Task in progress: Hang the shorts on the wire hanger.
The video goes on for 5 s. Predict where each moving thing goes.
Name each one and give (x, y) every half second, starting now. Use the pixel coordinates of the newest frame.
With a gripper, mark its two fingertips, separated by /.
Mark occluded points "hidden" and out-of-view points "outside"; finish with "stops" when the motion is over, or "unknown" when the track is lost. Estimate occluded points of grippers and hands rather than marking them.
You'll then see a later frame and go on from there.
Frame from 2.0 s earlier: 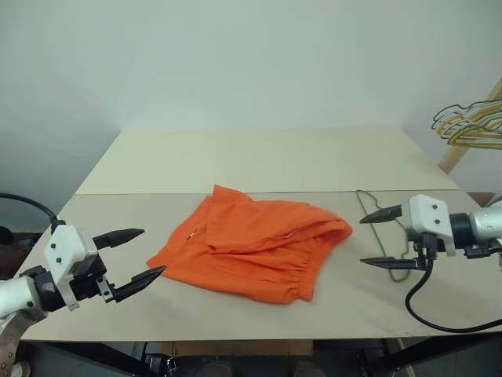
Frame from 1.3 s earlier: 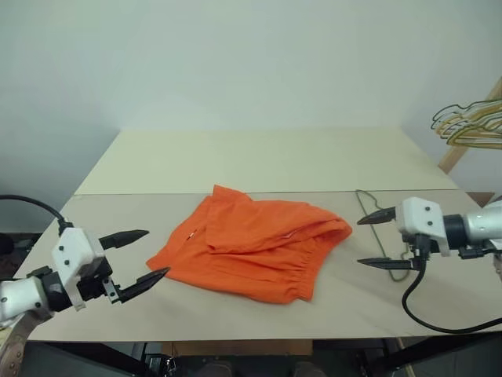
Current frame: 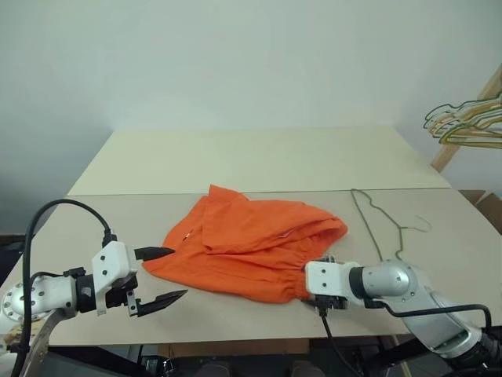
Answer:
orange shorts: (247, 246) (246, 244) (250, 248) (250, 249) (249, 250) (248, 251) (255, 219) (241, 81) (234, 222) (234, 243) (235, 254)
green wire hanger: (385, 231) (384, 231) (383, 230) (381, 229) (379, 229) (376, 228) (378, 228) (356, 214) (360, 219) (368, 223) (369, 224)
left gripper: (176, 251)/(188, 290) (171, 252)/(184, 291) (160, 252)/(159, 287) (164, 265)/(166, 290) (165, 274)/(166, 289) (166, 283)/(166, 287) (194, 203)/(194, 207) (133, 30)/(136, 36) (169, 262)/(169, 266) (160, 309)/(162, 315) (170, 330)/(170, 337)
right gripper: (303, 269)/(303, 300) (304, 282)/(304, 287) (321, 277)/(320, 284) (318, 277)/(318, 284) (317, 277)/(317, 284) (316, 277)/(316, 284) (311, 185)/(311, 189) (344, 65)/(341, 70) (290, 240)/(291, 246) (314, 259)/(317, 265) (317, 268)/(322, 275)

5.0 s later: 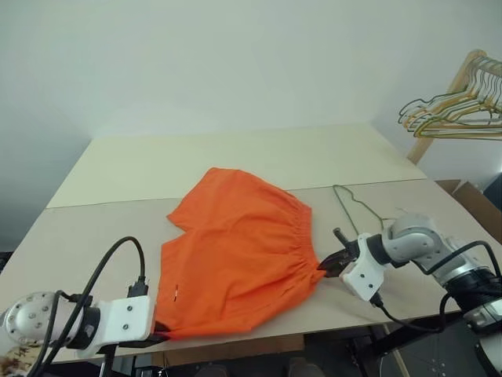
orange shorts: (235, 254) (231, 258) (234, 257) (227, 259) stops
green wire hanger: (369, 224) (366, 222) (372, 221) (362, 217) (358, 216) (345, 193) (324, 155) (290, 156) (256, 158) (235, 157) (224, 152)
left gripper: (170, 330)/(170, 337) (154, 300)/(147, 352) (202, 199)/(219, 240) (219, 219)/(231, 260) (220, 232)/(230, 273) (217, 221)/(231, 255) (216, 199)/(236, 217) (217, 178)/(230, 190) (218, 157)/(224, 163) (210, 144)/(213, 147) (191, 134)/(194, 138)
right gripper: (317, 268)/(322, 275) (322, 252)/(340, 282) (362, 202)/(340, 220) (354, 216)/(340, 230) (348, 225)/(343, 231) (340, 210)/(338, 214) (328, 183)/(325, 186) (300, 190)/(298, 193) (272, 197)/(271, 201) (277, 195)/(268, 210) (298, 199)/(291, 224)

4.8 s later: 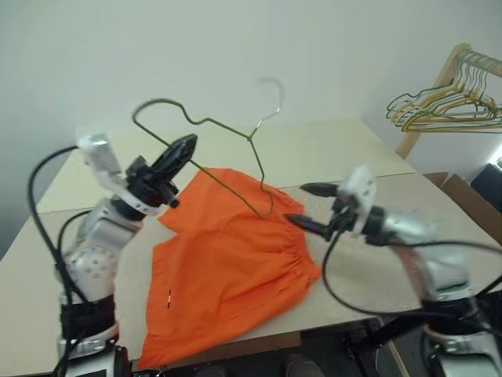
green wire hanger: (224, 151) (224, 153) (228, 153) (232, 154) (232, 154) (258, 149) (322, 188) (357, 231) (367, 249) (353, 246) (338, 243)
left gripper: (195, 134)/(198, 138) (187, 134)/(189, 137) (192, 134)/(194, 137) (196, 134)/(198, 138) (200, 142)/(203, 148) (203, 186)/(212, 204) (207, 224)/(217, 258) (215, 231)/(221, 268) (219, 236)/(224, 274) (219, 238)/(224, 277) (219, 241)/(224, 279)
right gripper: (300, 187)/(284, 216) (295, 218)/(302, 237) (274, 216)/(278, 236) (264, 220)/(266, 229) (262, 223)/(263, 226) (279, 217)/(279, 220) (337, 241)/(338, 244) (375, 277)/(376, 280) (385, 292)/(386, 295) (372, 288)/(373, 291) (359, 285)/(360, 288)

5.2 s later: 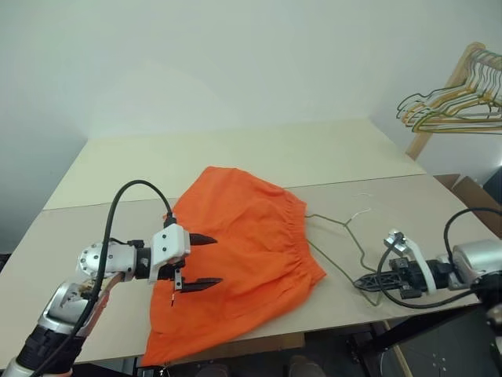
orange shorts: (230, 259) (228, 259) (224, 260) (224, 258) (226, 252) (222, 254) (215, 261) (213, 264) (213, 265) (213, 265) (207, 258)
green wire hanger: (330, 241) (313, 226) (306, 225) (295, 213) (288, 198) (275, 196) (258, 200) (252, 200) (248, 201) (246, 199) (239, 182)
left gripper: (219, 241)/(224, 280) (219, 241)/(224, 280) (220, 243)/(224, 282) (221, 243)/(225, 281) (219, 234)/(225, 272) (200, 157)/(212, 194) (212, 162)/(210, 198) (226, 178)/(219, 205) (224, 193)/(225, 199) (222, 192)/(223, 197) (213, 178)/(214, 184)
right gripper: (353, 283)/(354, 286) (333, 265)/(333, 267) (324, 262)/(325, 265) (314, 251)/(315, 253) (311, 238)/(311, 241) (307, 224)/(307, 227) (296, 222)/(297, 226) (292, 220)/(293, 223) (290, 219)/(291, 222) (289, 215)/(289, 218) (311, 175)/(302, 197)

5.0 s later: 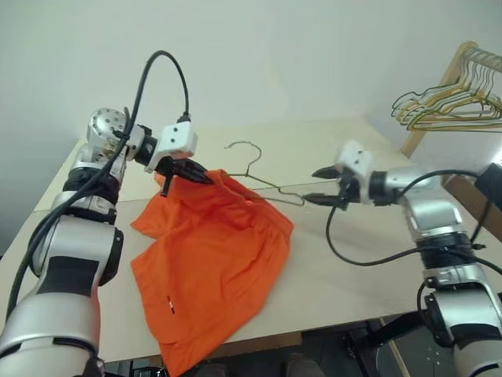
orange shorts: (207, 258) (203, 254) (204, 254) (203, 253) (214, 250) (233, 247) (246, 242) (257, 225) (256, 223) (258, 221) (259, 218)
green wire hanger: (239, 182) (235, 174) (235, 173) (235, 173) (233, 174) (230, 180) (230, 188) (237, 180) (239, 180) (242, 179) (242, 171)
left gripper: (213, 178)/(214, 184) (208, 172)/(209, 177) (208, 171)/(209, 176) (209, 171)/(209, 176) (205, 172)/(206, 176) (199, 176)/(200, 181) (199, 181)/(200, 186) (206, 176)/(206, 181) (208, 181)/(209, 185) (210, 181)/(211, 186) (213, 179)/(213, 183)
right gripper: (311, 175)/(302, 197) (320, 223)/(309, 234) (280, 236)/(274, 243) (272, 237)/(270, 240) (285, 227)/(284, 230) (305, 215)/(305, 218) (311, 201)/(311, 205) (305, 174)/(304, 178) (290, 177)/(289, 181) (292, 170)/(285, 187) (295, 156)/(290, 171)

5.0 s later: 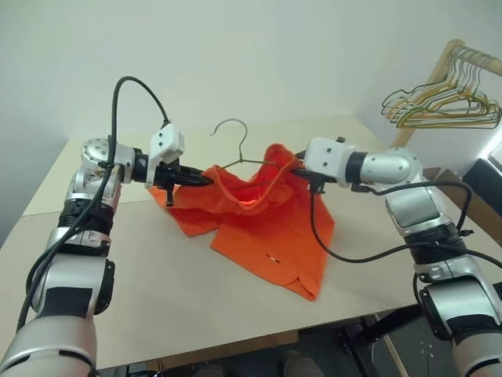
orange shorts: (259, 218) (266, 228) (267, 232) (267, 232) (266, 229) (276, 202) (275, 201) (274, 202) (273, 201) (273, 202) (269, 208)
green wire hanger: (242, 171) (244, 180) (251, 183) (251, 183) (253, 177) (279, 137) (281, 135) (280, 136) (280, 137) (279, 139) (272, 146)
left gripper: (213, 179)/(213, 183) (214, 185)/(215, 189) (220, 185)/(220, 189) (220, 184)/(220, 188) (221, 163)/(221, 180) (197, 130)/(201, 159) (196, 148)/(199, 166) (194, 163)/(195, 166) (191, 163)/(192, 166) (178, 148)/(182, 172) (192, 120)/(196, 156)
right gripper: (295, 156)/(290, 171) (297, 168)/(292, 187) (294, 174)/(289, 193) (292, 183)/(286, 192) (292, 183)/(289, 188) (317, 153)/(314, 158) (319, 152)/(317, 157) (318, 153)/(316, 157) (318, 154)/(315, 158) (317, 156)/(315, 160) (308, 161)/(306, 165)

